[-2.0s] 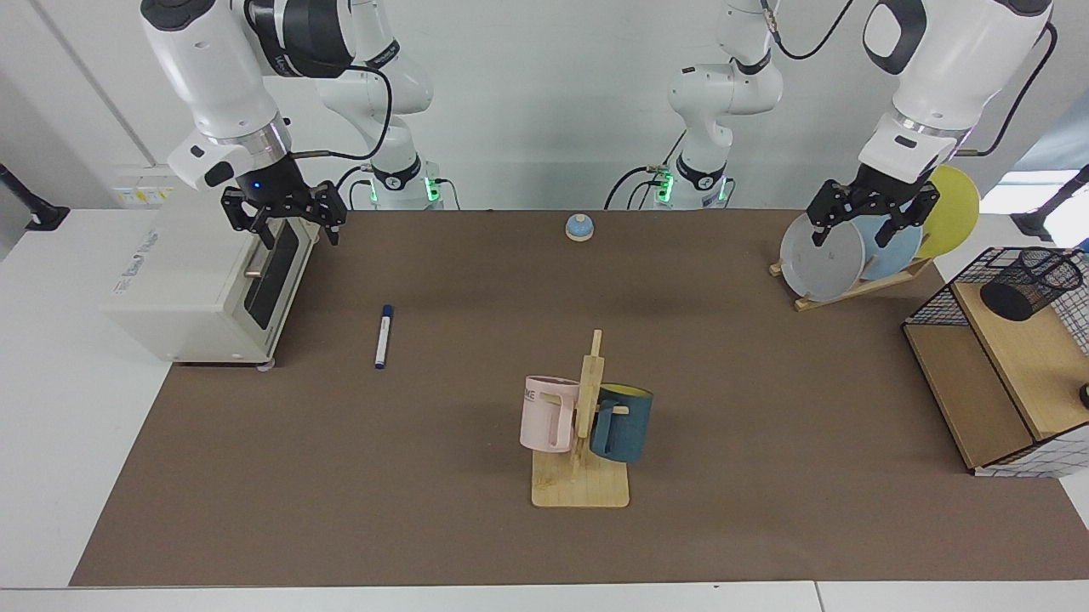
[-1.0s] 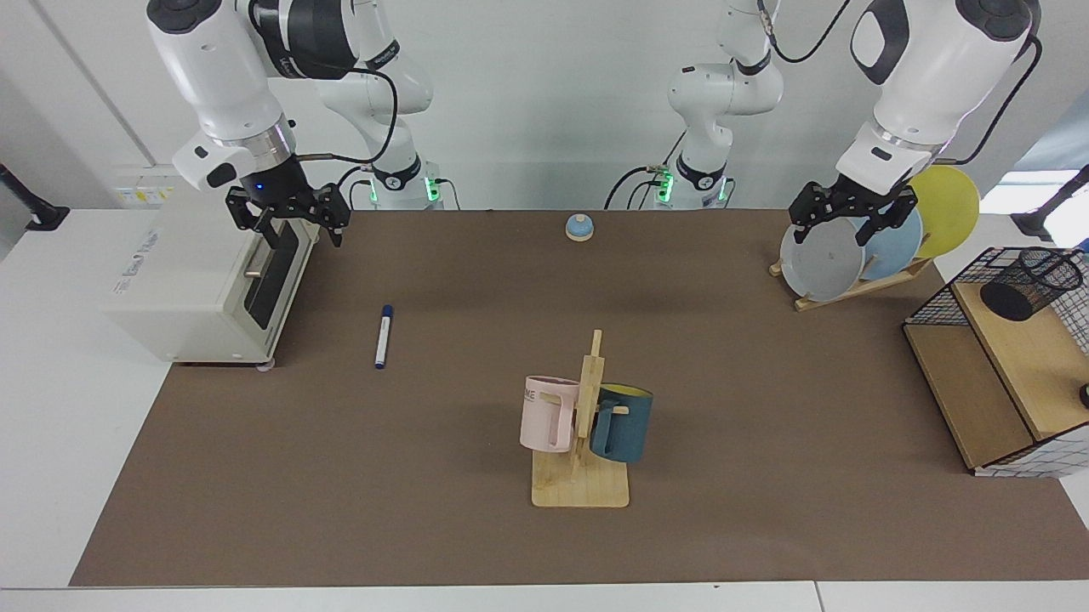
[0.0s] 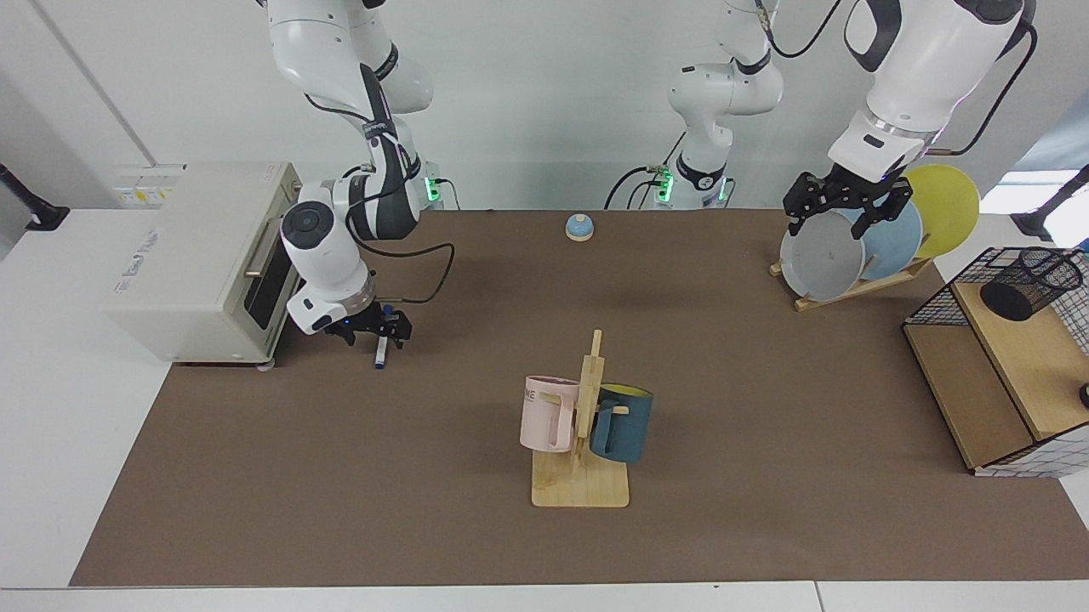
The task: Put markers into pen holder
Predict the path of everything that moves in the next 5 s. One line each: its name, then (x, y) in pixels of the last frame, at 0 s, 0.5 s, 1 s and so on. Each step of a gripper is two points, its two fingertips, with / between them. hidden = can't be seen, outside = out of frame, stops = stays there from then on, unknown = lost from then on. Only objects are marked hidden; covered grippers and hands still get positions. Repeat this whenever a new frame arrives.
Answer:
white marker with blue cap: (383, 337) (383, 337) (383, 337) (399, 330) (452, 280) (500, 251) (553, 244) (577, 241) (577, 241) (577, 241) (608, 253)
robot's left gripper: (791, 233)/(848, 236) (786, 234)/(841, 237) (767, 232)/(824, 237) (764, 232)/(820, 237) (752, 227)/(807, 245) (715, 219)/(752, 258) (661, 214)/(680, 254) (617, 209)/(628, 245) (599, 225)/(604, 245) (595, 237)/(597, 244) (613, 244)/(616, 251)
robot's right gripper: (353, 343)/(397, 345) (361, 348)/(400, 351) (372, 354)/(387, 355) (393, 343)/(400, 346) (459, 273)/(465, 278) (478, 258)/(483, 266) (539, 244)/(541, 253) (557, 242)/(558, 251) (556, 243)/(557, 251) (552, 244)/(554, 252) (461, 229)/(482, 255)

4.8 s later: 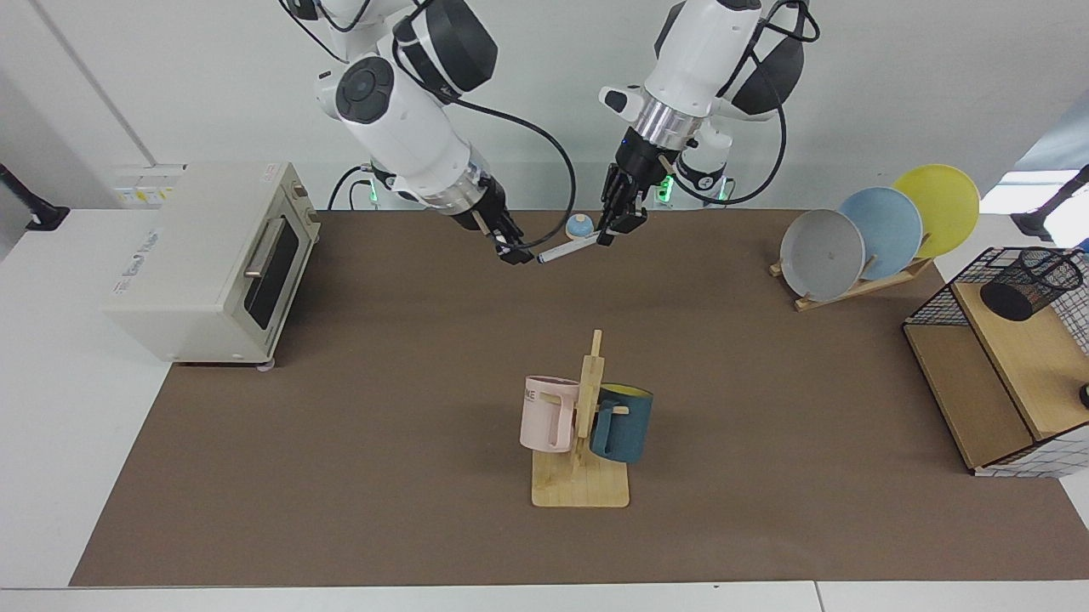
white marker with blue cap: (580, 243) (642, 265) (734, 277) (891, 264) (1012, 244) (1054, 222) (1075, 218) (1073, 238) (1067, 258) (1053, 273) (1043, 275)
robot's left gripper: (597, 238)/(599, 245) (678, 260)/(682, 267) (801, 266)/(806, 274) (941, 252)/(946, 260) (1028, 228)/(1033, 237) outside outside outside outside (1086, 235)/outside (1008, 236)/(1043, 277)
robot's right gripper: (531, 238)/(537, 254) (374, 236)/(424, 253) (276, 261)/(339, 253) (276, 249)/(339, 245) stops

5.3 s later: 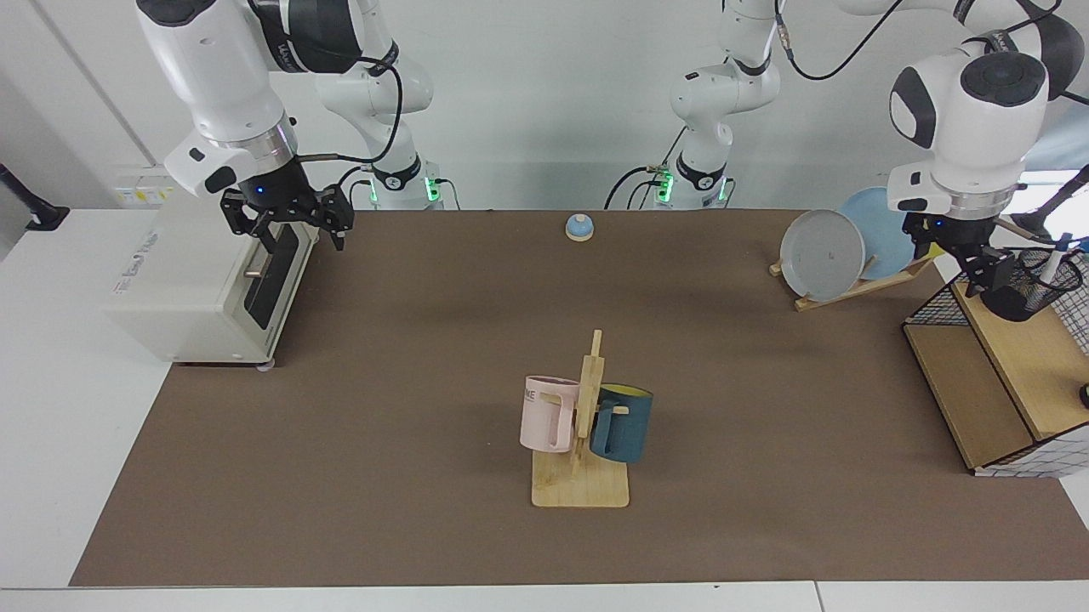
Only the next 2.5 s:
robot's left gripper: (925, 255)/(971, 290) (833, 267)/(889, 287) (790, 270)/(843, 271) (805, 256)/(859, 254) (808, 225)/(863, 223) (818, 235)/(874, 234)

